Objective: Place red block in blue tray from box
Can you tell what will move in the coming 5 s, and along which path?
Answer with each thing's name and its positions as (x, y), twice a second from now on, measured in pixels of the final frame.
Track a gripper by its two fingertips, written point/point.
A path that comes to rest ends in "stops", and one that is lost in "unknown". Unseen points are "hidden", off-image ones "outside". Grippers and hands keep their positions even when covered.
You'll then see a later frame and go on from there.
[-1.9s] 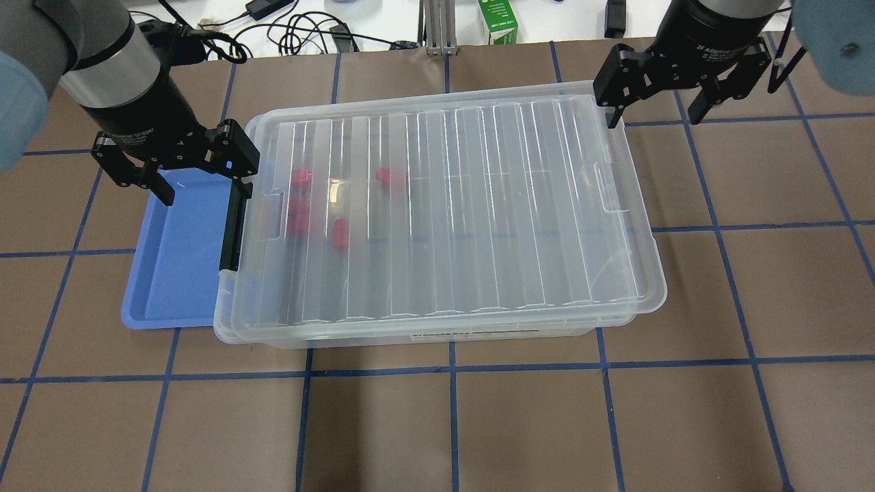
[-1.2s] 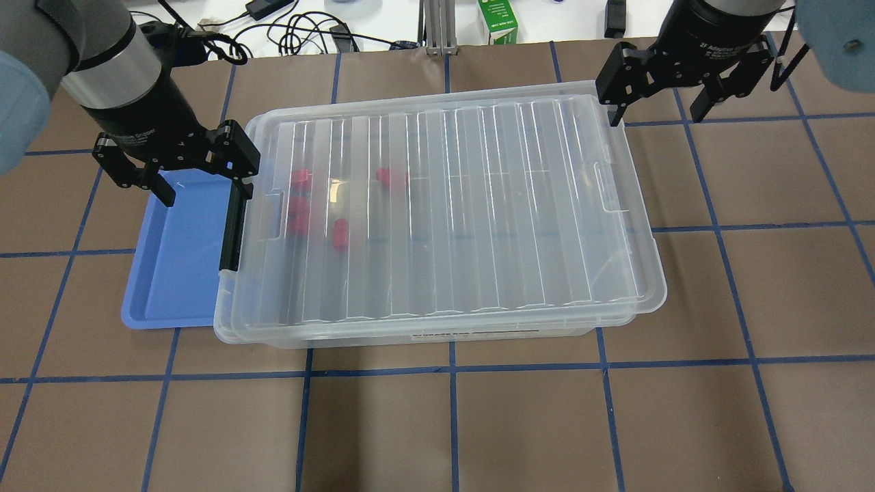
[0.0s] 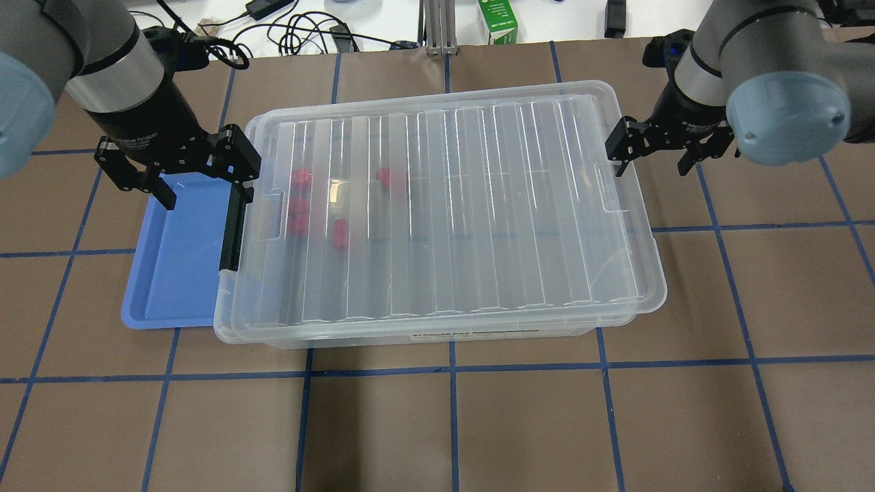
clear plastic box lid: (437, 206) (437, 206) (451, 206) (489, 203) (521, 201) (553, 201) (576, 201) (589, 201) stops
robot's left gripper: (176, 206)/(247, 199) (177, 206)/(248, 199) (176, 205)/(247, 198) (177, 205)/(248, 197) (180, 195)/(250, 187) (191, 188)/(258, 181) (214, 200)/(276, 192) (253, 222)/(307, 216) (283, 234)/(328, 230) (300, 239)/(338, 235) (320, 244)/(353, 238)
robot's right gripper: (620, 169)/(680, 169) (615, 177)/(672, 176) (637, 169)/(694, 168) (670, 165)/(728, 165) (698, 166)/(756, 165) (731, 168)/(790, 166) (763, 173)/(821, 169) (770, 172)/(830, 168) (790, 137)/(855, 133) (830, 116)/outside (728, 106)/(807, 105)

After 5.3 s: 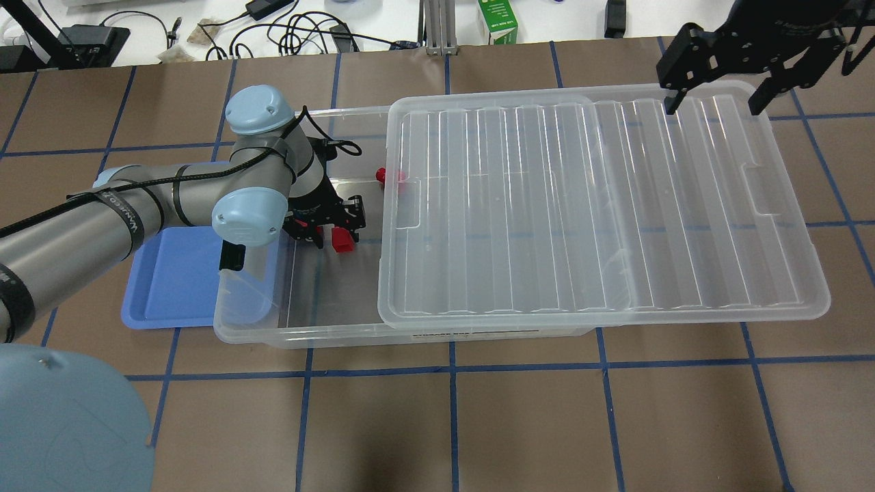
clear plastic box lid: (589, 201) (589, 201) (589, 201) (589, 201) (589, 201) (589, 201) (589, 201) (589, 201) (589, 201) (584, 201) (544, 202)
red block: (342, 235) (337, 232) (328, 208) (277, 169) (211, 154) (148, 175) (173, 211) (192, 232) (199, 239) stops
robot's left gripper: (323, 246)/(356, 240) (334, 246)/(352, 243) (326, 219)/(344, 216) (281, 170)/(302, 167) (189, 161)/(210, 159) (146, 189)/(166, 188) (176, 225)/(194, 224) (192, 243)/(209, 242) (198, 250)/(214, 249) (199, 251)/(215, 250) (191, 248)/(220, 246)
robot's right gripper: (672, 108)/(750, 109) (649, 112)/(726, 113) (647, 112)/(723, 113) (642, 110)/(719, 114) (642, 108)/(718, 112) (705, 94)/(780, 94) (850, 113)/outside (841, 161)/outside (810, 185)/(867, 176) (796, 189)/(852, 181) (766, 185)/(822, 178)

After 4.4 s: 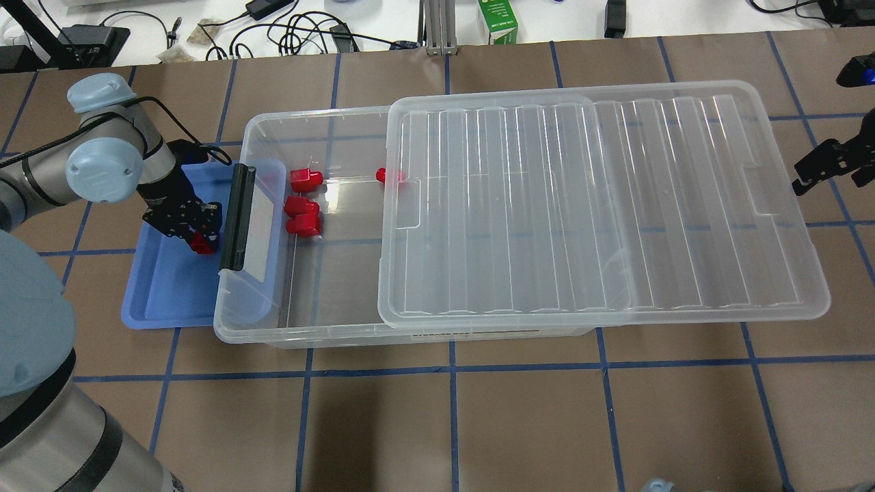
clear plastic box lid: (589, 201) (549, 202) (509, 202) (462, 205) (449, 206) (437, 206) stops
robot's left gripper: (199, 250)/(215, 249) (193, 249)/(220, 247) (167, 222)/(212, 219) (131, 179)/(184, 177) (146, 156)/(210, 152) (174, 169)/(242, 168) (185, 191)/(253, 193) (180, 196)/(248, 198) stops
robot's right gripper: (799, 188)/(856, 181) (771, 186)/(827, 178) (720, 178)/(777, 173) (662, 176)/(720, 173) (650, 173)/(708, 170) (641, 173)/(699, 168) (657, 140)/(719, 133) (681, 114)/(753, 108) (621, 111)/(696, 109) (608, 113)/(682, 111) (607, 115)/(681, 113)

